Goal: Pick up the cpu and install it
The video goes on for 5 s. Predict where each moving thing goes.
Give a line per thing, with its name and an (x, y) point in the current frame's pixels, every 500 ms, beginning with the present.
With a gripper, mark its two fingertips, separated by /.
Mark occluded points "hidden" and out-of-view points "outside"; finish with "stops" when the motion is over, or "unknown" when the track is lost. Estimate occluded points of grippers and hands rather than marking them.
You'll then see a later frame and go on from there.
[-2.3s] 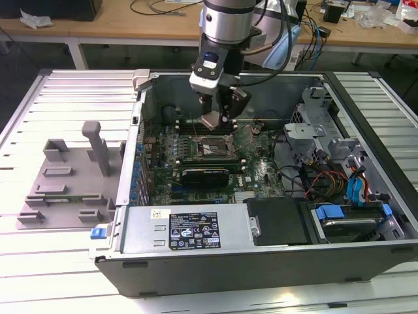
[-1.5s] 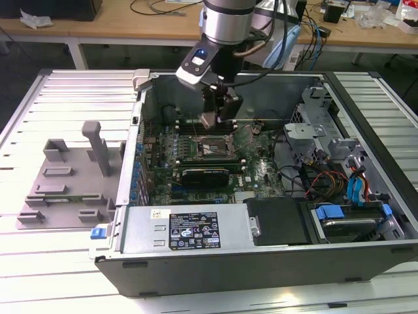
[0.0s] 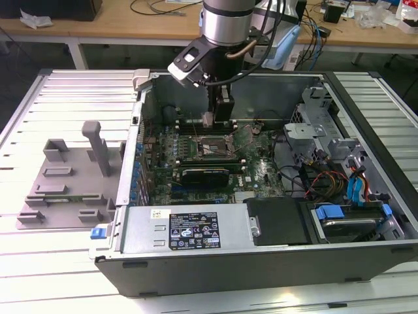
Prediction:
silver CPU chip: (214, 119) (215, 123) (215, 125) (215, 126) (215, 128) (215, 130) (215, 132) (216, 133) (216, 135) (217, 136) (218, 138)
gripper: (217, 131)/(213, 117) (217, 134)/(214, 120) (217, 137)/(214, 122) (217, 138)/(213, 124) (217, 139)/(213, 124) (217, 140)/(213, 126) (216, 143)/(213, 129) (218, 145)/(214, 131) (218, 146)/(214, 132) (219, 147)/(215, 133) (219, 149)/(216, 135)

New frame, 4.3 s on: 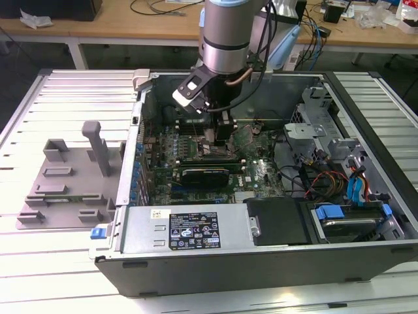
silver CPU chip: (216, 135) (217, 137) (218, 139) (218, 140) (218, 141) (218, 141) (217, 142) (216, 143) stops
gripper: (218, 147)/(215, 132) (219, 148)/(216, 134) (219, 151)/(216, 137) (219, 152)/(215, 138) (219, 151)/(215, 137) (218, 153)/(215, 140) (217, 152)/(214, 139) (216, 153)/(213, 140) stops

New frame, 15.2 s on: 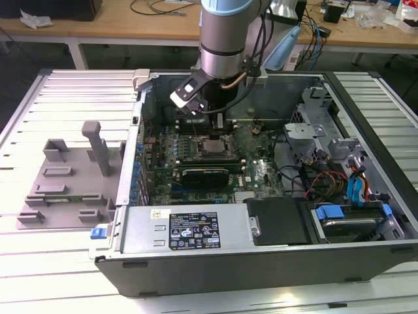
gripper: (214, 141)/(214, 141) (214, 138)/(214, 138) (215, 138)/(215, 138) (215, 137)/(215, 137) (215, 137)/(215, 137) (215, 136)/(215, 136) (215, 134)/(215, 134) (216, 128)/(216, 127) (216, 121)/(216, 121) stops

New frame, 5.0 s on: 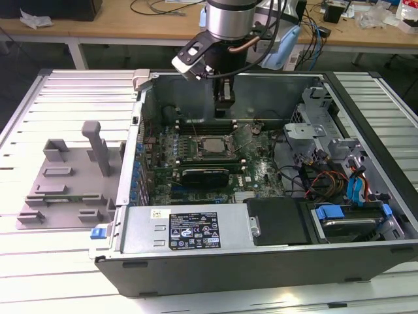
gripper: (219, 119)/(219, 119) (222, 119)/(222, 119) (226, 119)/(226, 119) (231, 119)/(231, 118) (234, 119)/(234, 118) (238, 118)/(238, 118) (242, 118)/(242, 118) (248, 118)/(248, 118) (251, 118)/(251, 118) (257, 119)/(257, 119) (259, 122)/(259, 122)

